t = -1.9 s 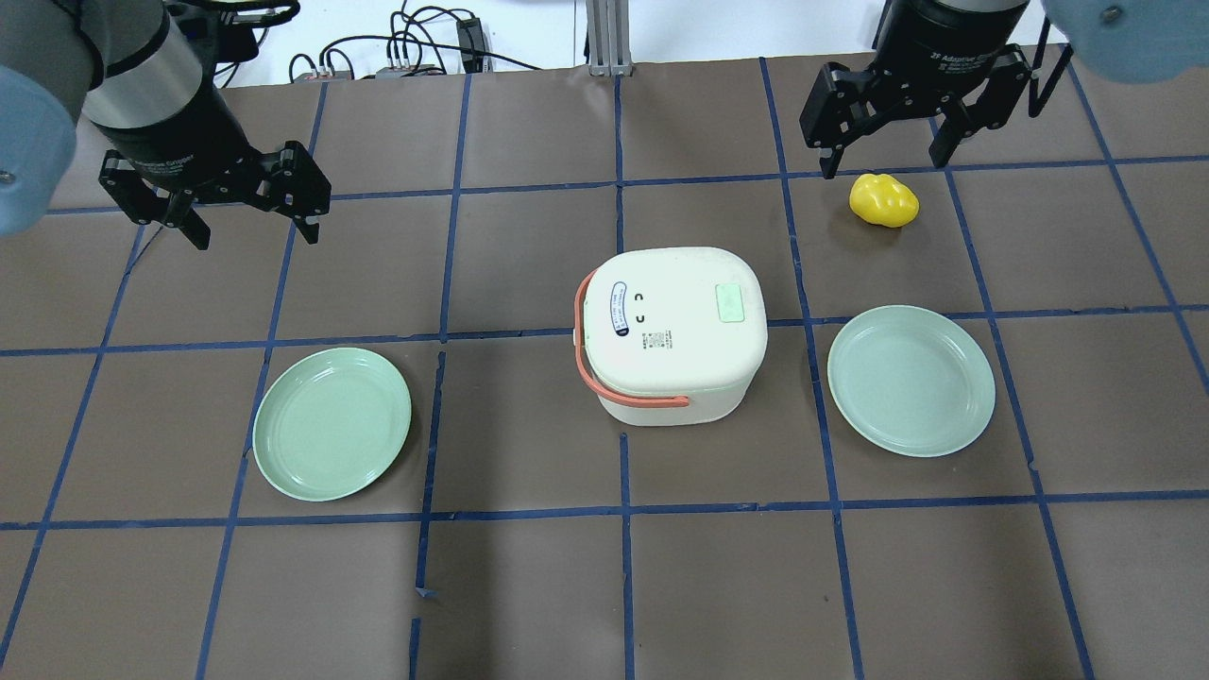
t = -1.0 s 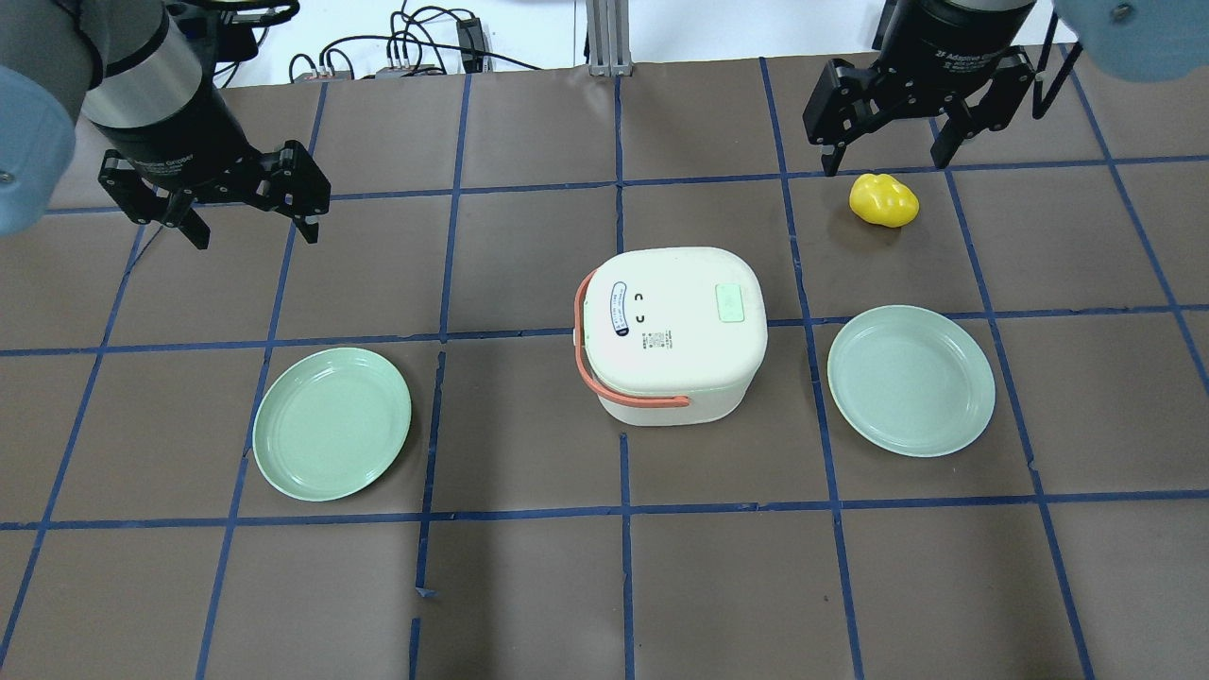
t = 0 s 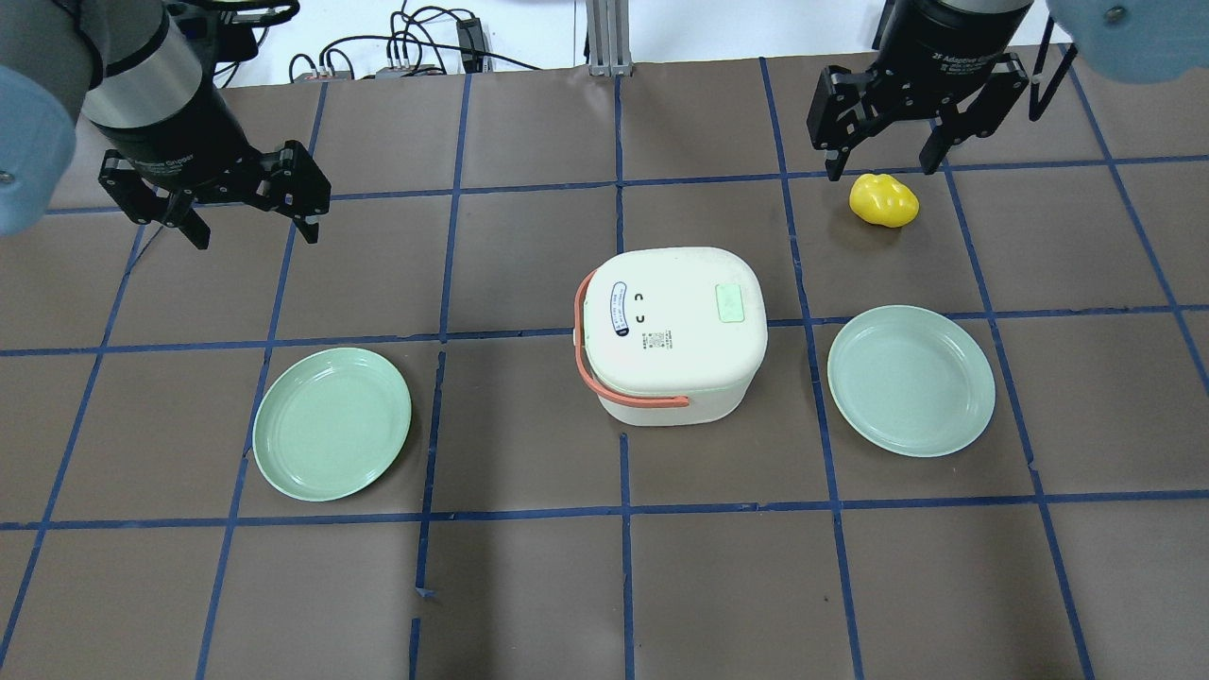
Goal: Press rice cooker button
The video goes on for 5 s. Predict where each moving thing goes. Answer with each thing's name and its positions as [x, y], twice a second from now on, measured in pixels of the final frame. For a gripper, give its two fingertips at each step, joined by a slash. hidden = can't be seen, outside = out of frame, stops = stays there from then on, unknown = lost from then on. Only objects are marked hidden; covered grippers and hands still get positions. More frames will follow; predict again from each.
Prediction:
robot's right gripper: [834, 170]/[923, 163] [814, 200]/[818, 200] [755, 261]/[756, 261] [741, 294]/[742, 294] [739, 290]/[739, 290] [742, 287]/[742, 287] [740, 290]/[740, 290] [738, 296]/[739, 296] [733, 291]/[734, 291] [739, 249]/[756, 248] [807, 164]/[891, 167]

